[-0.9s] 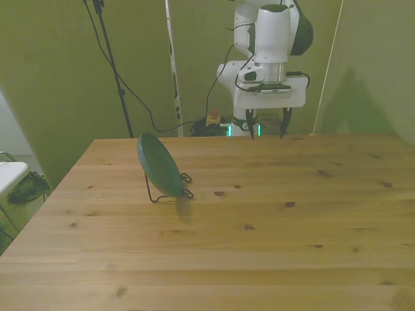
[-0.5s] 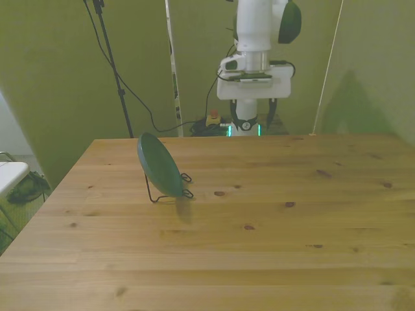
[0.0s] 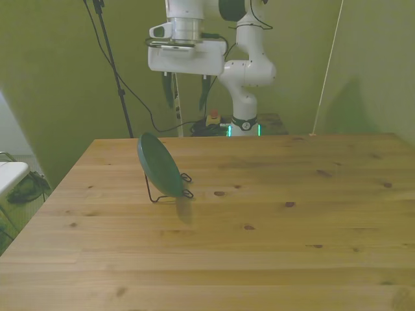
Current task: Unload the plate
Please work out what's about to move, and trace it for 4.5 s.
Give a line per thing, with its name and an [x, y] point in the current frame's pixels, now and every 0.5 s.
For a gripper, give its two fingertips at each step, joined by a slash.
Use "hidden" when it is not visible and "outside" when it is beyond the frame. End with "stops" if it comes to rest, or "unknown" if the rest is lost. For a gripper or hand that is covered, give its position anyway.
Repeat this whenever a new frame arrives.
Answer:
green plate: [160, 165] [160, 165] [160, 165] [160, 165] [160, 165] [160, 165] [161, 166] [162, 166] [175, 156] [238, 158]
gripper: [176, 106]/[203, 108] [159, 112]/[188, 117] [136, 104]/[165, 117] [125, 118]/[153, 132] [127, 130]/[156, 143] [131, 133]/[156, 144] [136, 137]/[152, 144] [142, 140]/[143, 141] [139, 133]/[139, 133] [210, 138]/[210, 138]

